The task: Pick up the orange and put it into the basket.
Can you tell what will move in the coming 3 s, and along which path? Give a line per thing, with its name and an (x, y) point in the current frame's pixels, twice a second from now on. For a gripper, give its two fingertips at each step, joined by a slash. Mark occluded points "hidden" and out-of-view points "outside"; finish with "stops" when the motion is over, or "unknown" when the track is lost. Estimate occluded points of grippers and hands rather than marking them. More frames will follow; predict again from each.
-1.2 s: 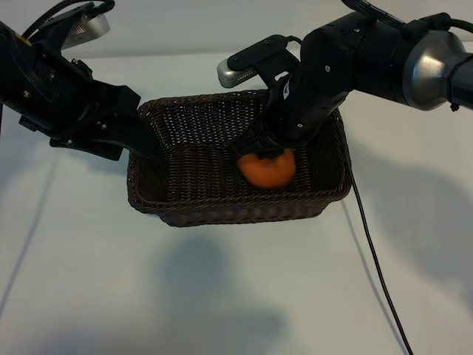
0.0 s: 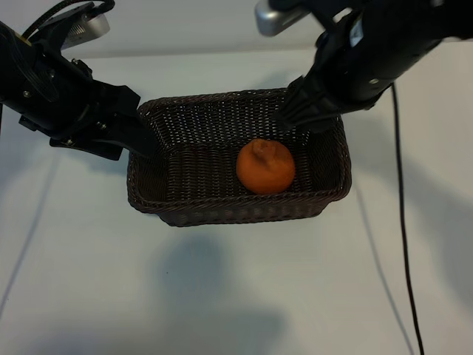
robot's right gripper: (298, 122)/(332, 100) (322, 114)/(357, 93) (426, 98)/(462, 86) (471, 85)/outside (451, 76)/outside (442, 75)/outside (442, 75)/outside

